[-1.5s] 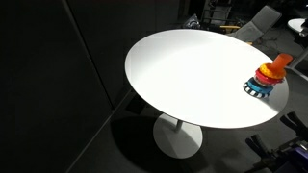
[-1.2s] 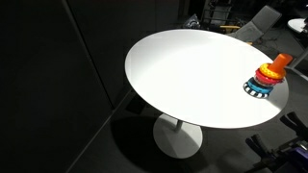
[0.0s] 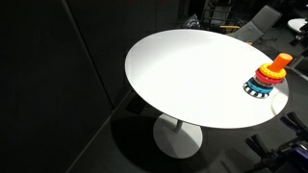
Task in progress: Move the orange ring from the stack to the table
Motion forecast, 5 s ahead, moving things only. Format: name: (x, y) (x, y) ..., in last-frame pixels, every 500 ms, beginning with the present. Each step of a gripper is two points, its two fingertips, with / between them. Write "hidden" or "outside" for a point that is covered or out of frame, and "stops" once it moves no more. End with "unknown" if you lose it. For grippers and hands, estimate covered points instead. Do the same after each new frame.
black robot gripper: (292, 44)/(305, 51) (285, 53)/(298, 61) (280, 62)/(293, 69) (278, 66)/(290, 73) (278, 67)/(290, 75) stops

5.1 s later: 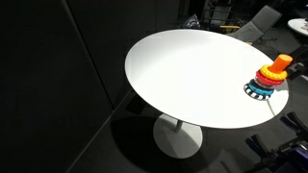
orange ring: (274, 73) (275, 73) (275, 72) (275, 71) (280, 65) (286, 54) (288, 44) (276, 43) (259, 52) (249, 63) (239, 79)
black robot gripper: (279, 69)/(290, 76) (281, 70)/(287, 74) (281, 69)/(287, 73) (281, 68)/(286, 72) (287, 61)/(292, 64) (293, 50)/(299, 53) (294, 41)/(300, 43) (283, 40)/(289, 42) (266, 48)/(271, 50) (256, 57)/(261, 59) (253, 59)/(266, 60)

